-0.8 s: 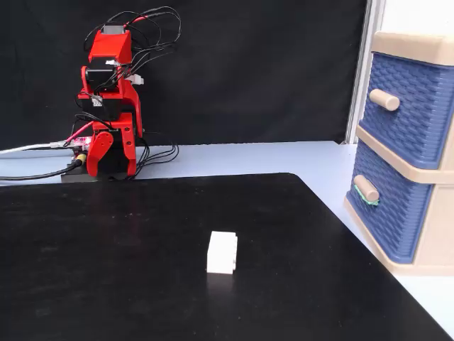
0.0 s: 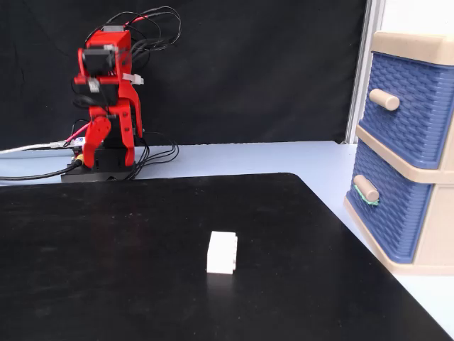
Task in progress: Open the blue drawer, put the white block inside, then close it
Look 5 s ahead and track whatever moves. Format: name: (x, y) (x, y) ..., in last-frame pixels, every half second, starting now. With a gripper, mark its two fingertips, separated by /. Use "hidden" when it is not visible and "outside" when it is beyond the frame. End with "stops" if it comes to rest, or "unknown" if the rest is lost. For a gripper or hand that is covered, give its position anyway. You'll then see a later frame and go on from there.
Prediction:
white block: (222, 252) (222, 252) (222, 252) (222, 252) (222, 252) (222, 252) (222, 252) (222, 252) (222, 252) (220, 252) (236, 195)
blue drawer with green-banded handle: (433, 198) (433, 198) (433, 198) (433, 198) (433, 198) (395, 196) (361, 194) (355, 194) stops
red robot gripper: (89, 167)/(129, 166) (191, 166)/(215, 143) (283, 186)/(297, 149) (342, 207)/(351, 166) (364, 205)/(370, 177) (321, 202)/(329, 179) (268, 194)/(275, 169) (192, 150)/(231, 131) (185, 198)/(233, 191) (194, 258)/(241, 260) (220, 205)/(256, 199)

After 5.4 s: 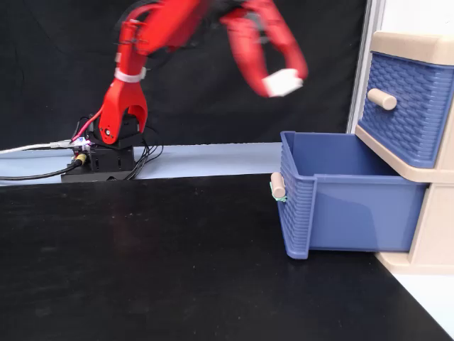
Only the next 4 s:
blue drawer with green-banded handle: (355, 194) (355, 194) (385, 195) (414, 197) (432, 197) stops
red robot gripper: (267, 96)/(304, 77) (299, 128)/(337, 104) (305, 158)/(346, 138) (312, 188)/(355, 172) (336, 219)/(379, 198) (192, 172)/(236, 165) (95, 155)/(136, 156) (99, 166)/(137, 164) (99, 166)/(137, 165)

